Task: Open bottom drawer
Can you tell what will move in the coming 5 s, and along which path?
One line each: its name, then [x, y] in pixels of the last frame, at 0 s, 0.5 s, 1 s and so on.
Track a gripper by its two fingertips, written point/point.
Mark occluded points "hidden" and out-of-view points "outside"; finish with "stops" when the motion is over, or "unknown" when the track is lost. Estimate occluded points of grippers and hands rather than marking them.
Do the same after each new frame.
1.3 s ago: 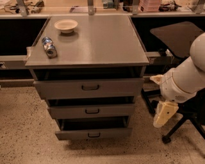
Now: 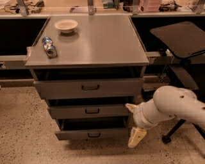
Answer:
white robot gripper with yellow fingers: [126, 105]/[130, 146] [125, 103]/[128, 144] [119, 103]/[122, 142] [113, 107]/[117, 143] [110, 111]/[114, 145] [109, 115]/[114, 149] [109, 120]/[114, 152] [109, 124]/[114, 154] [109, 124]/[115, 154] [109, 124]/[116, 154] [110, 125]/[117, 154]

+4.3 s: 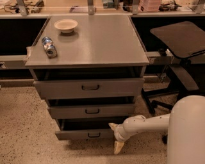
grey drawer with black handle: [94, 129] [94, 129] [94, 129] [94, 129] [94, 129] [94, 129] [94, 129] [94, 129] [94, 131] [94, 134] [94, 136]
white robot gripper with yellow fingers: [109, 124]/[116, 153] [110, 125]/[117, 154] [111, 126]/[118, 154] [112, 126]/[119, 153] [114, 124]/[120, 150] [115, 123]/[120, 148] [116, 124]/[121, 148] [115, 126]/[120, 149] [113, 131]/[119, 154] [111, 137]/[119, 158] [111, 142]/[120, 163]

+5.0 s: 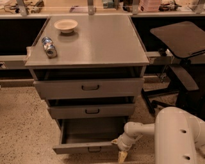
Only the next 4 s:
white robot gripper with yellow fingers: [111, 142]/[120, 163] [111, 144]/[121, 163] [110, 139]/[121, 163] [110, 135]/[118, 162] [111, 138]/[118, 163] [111, 140]/[118, 163] [111, 142]/[118, 163] [112, 142]/[119, 163] [113, 137]/[121, 163]

